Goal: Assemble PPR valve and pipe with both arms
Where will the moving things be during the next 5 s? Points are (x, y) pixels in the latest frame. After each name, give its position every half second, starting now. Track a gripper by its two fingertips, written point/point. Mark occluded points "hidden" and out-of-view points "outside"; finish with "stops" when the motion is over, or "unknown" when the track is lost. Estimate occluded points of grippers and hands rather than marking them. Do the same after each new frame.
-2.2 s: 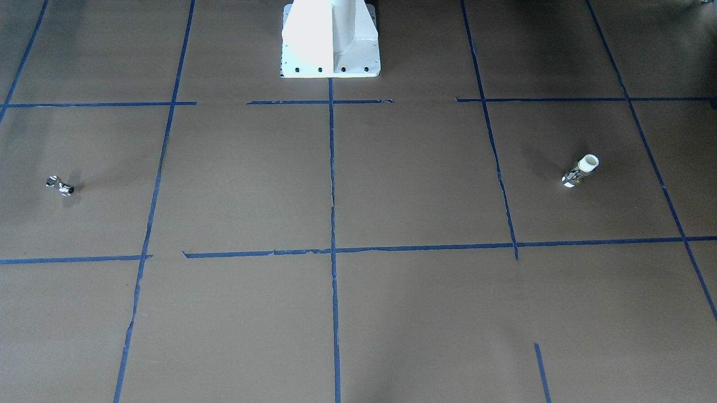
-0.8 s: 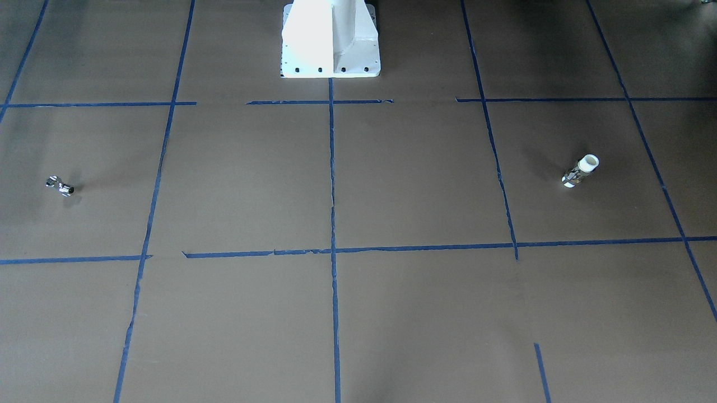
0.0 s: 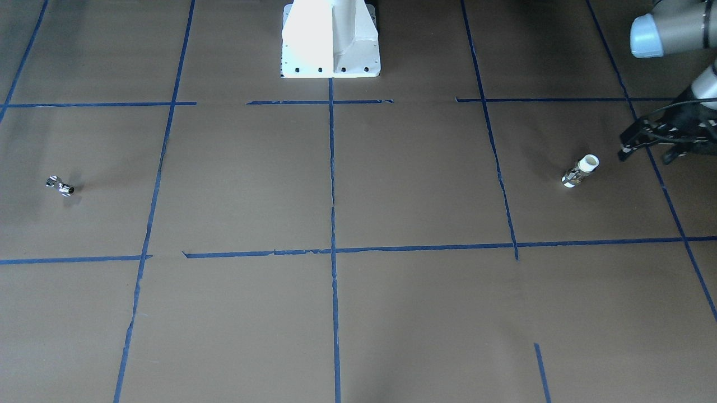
white and brass PPR valve: (579, 171) (579, 171) (579, 171) (579, 171) (579, 171) (527, 167) (475, 163) (423, 159) (389, 164) (355, 170) (332, 173)
robot's left gripper: (661, 161)/(621, 158) (621, 166)/(583, 165) (616, 164)/(578, 164) (610, 164)/(574, 163) (598, 165)/(577, 164) (589, 163)/(575, 162) (551, 164)/(536, 163) (438, 153)/(422, 152) (349, 163)/(333, 164) (336, 165)/(320, 166) (339, 167)/(324, 167)

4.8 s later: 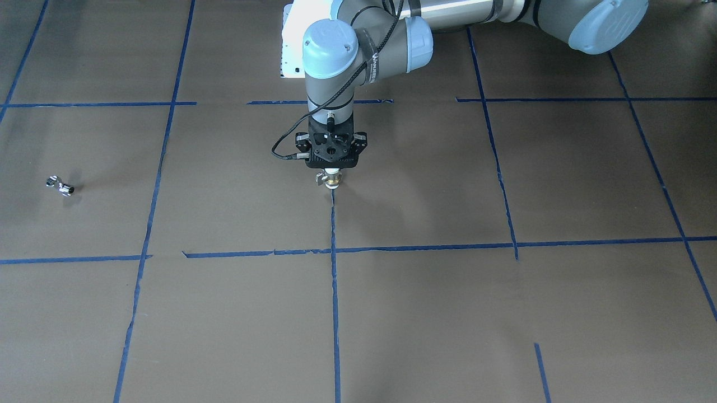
robot's left gripper: (339, 167)/(323, 167) (340, 167)/(323, 167) (367, 155)/(324, 154) (475, 150)/(430, 145) (625, 161)/(577, 152) outside/(716, 135) outside outside outside outside outside
robot's right gripper: outside outside outside outside outside outside outside (47, 174)/(3, 181) (72, 176)/(29, 184) (73, 184)/(45, 190) (68, 187)/(56, 190)

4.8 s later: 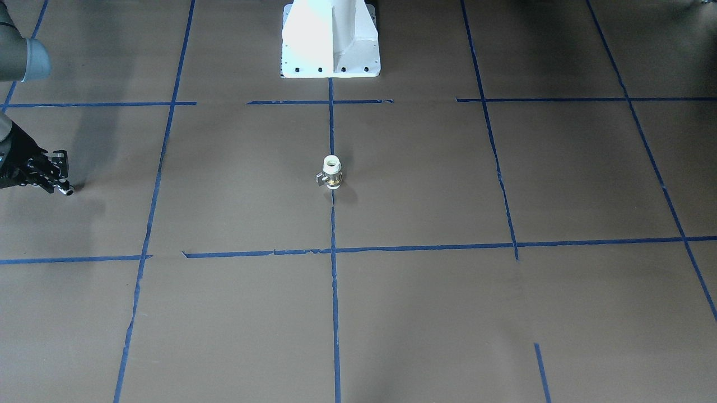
small chrome pipe fitting: (61, 186) (71, 181) (135, 185) (199, 189) (260, 175) (306, 157) (325, 146) (332, 144) stops
robot's right gripper: (67, 188)/(54, 190) (78, 185)/(65, 188) (134, 196)/(121, 201) (207, 196)/(194, 202) (275, 178)/(261, 182) (319, 157)/(306, 161) (338, 146)/(325, 150) (340, 147)/(328, 150) (339, 151)/(326, 154) stops

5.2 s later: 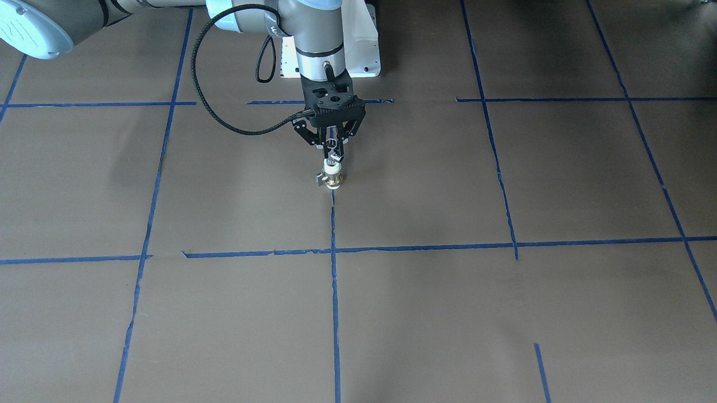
robot's right gripper: (340, 153)/(328, 156) (341, 154)/(329, 157) (339, 155)/(327, 158) (340, 153)/(328, 156) (340, 154)/(328, 157) (340, 155)/(328, 157) (339, 156)/(328, 158) (342, 155)/(328, 158) (348, 152)/(321, 158) (347, 155)/(305, 164) (273, 200)/(226, 213)

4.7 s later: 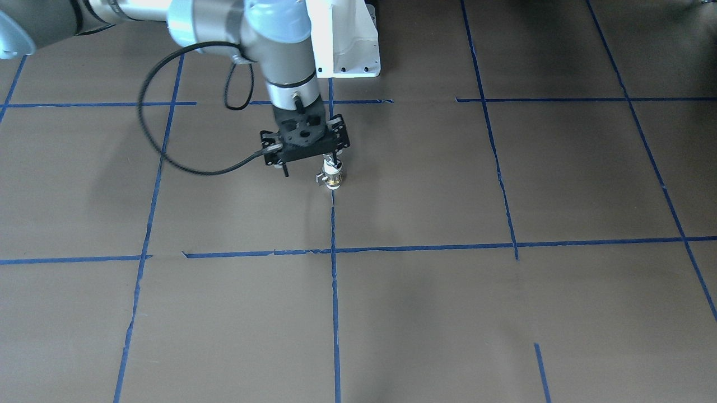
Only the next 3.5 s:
robot's right gripper: (333, 164)/(289, 175) (223, 223)/(172, 238) (23, 254)/outside outside outside outside stops

